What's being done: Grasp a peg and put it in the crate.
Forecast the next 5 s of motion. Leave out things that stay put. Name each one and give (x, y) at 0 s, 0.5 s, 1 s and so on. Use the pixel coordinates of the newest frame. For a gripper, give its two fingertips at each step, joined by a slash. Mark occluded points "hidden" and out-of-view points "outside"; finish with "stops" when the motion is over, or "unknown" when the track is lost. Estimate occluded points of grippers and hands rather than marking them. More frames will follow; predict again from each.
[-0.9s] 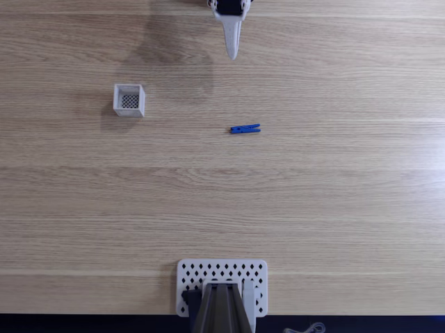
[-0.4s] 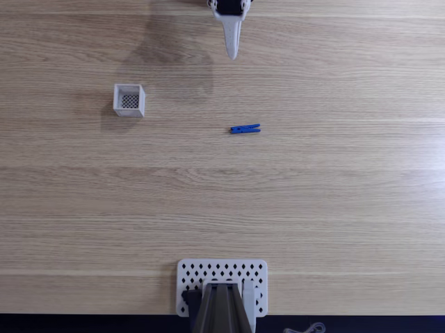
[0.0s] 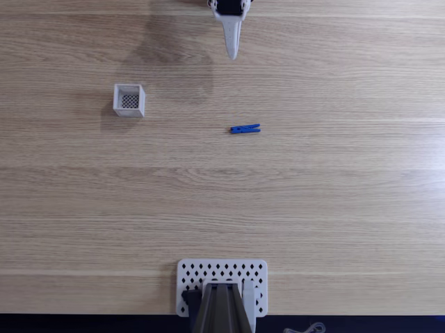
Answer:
blue clothes peg: (245, 129) (245, 129) (245, 129) (245, 129) (245, 129) (245, 129) (243, 125) (232, 108) (152, 82) (127, 89) (116, 93)
gripper: (235, 57)/(235, 57) (235, 55)/(235, 55) (233, 70)/(233, 70) (237, 97)/(237, 97) (254, 113)/(254, 120) (249, 120)/(249, 131) (247, 123)/(247, 126) (231, 102)/(233, 104) (154, 81)/(156, 82) (129, 87)/(131, 89) (118, 90)/(121, 92)

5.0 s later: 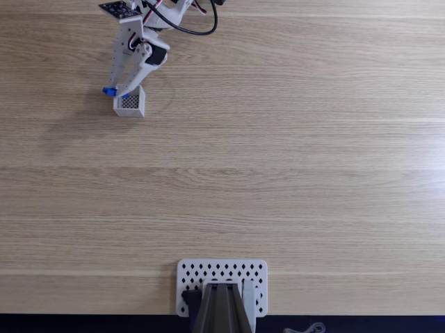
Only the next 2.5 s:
blue clothes peg: (116, 93) (127, 105) stops
gripper: (118, 90)/(121, 92) (118, 91)/(131, 103) (119, 90)/(119, 90) (182, 90)/(182, 90) (237, 65)/(237, 65) (238, 61)/(238, 61)

